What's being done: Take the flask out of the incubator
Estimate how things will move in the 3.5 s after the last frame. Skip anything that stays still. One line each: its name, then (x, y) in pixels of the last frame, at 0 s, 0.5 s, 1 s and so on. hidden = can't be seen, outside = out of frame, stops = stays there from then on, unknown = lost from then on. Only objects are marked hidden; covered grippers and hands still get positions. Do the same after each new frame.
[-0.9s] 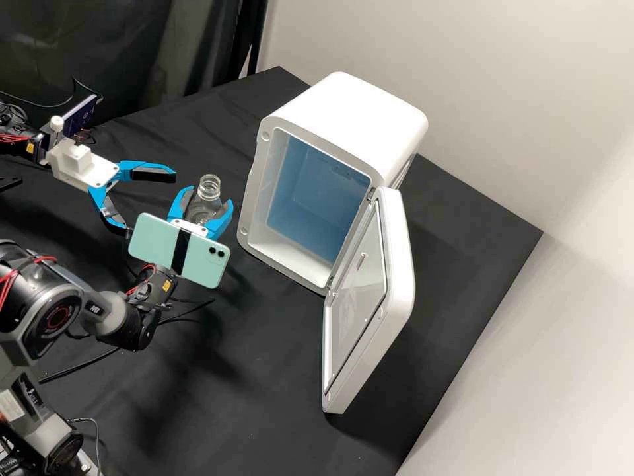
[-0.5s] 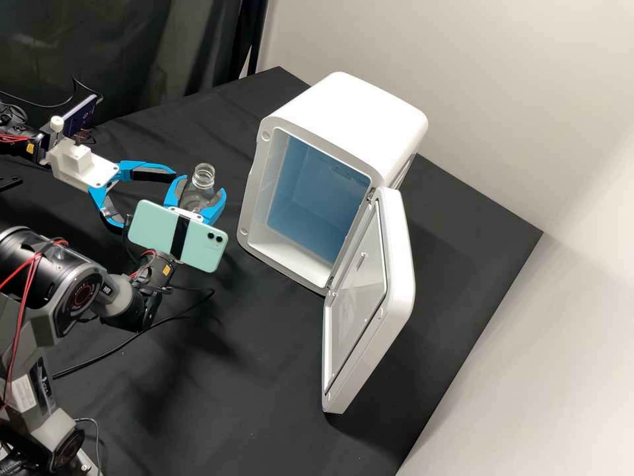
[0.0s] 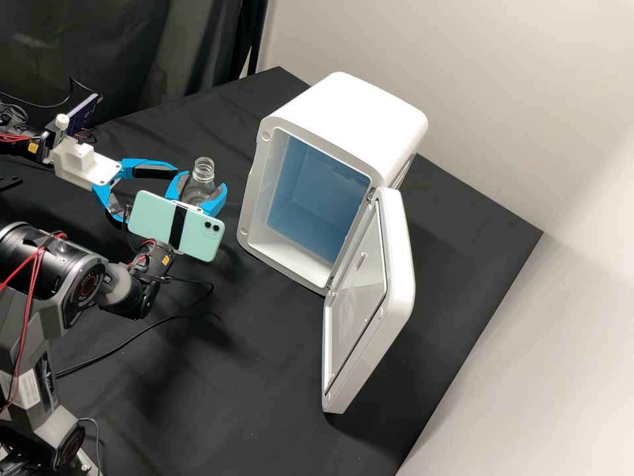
clear flask: (198, 189) (185, 202) (177, 208) (171, 222) (170, 242) (171, 244) stops
robot's right gripper: (209, 205) (195, 216) (185, 216) (179, 233) (181, 252) (180, 253) (180, 250) (175, 249)

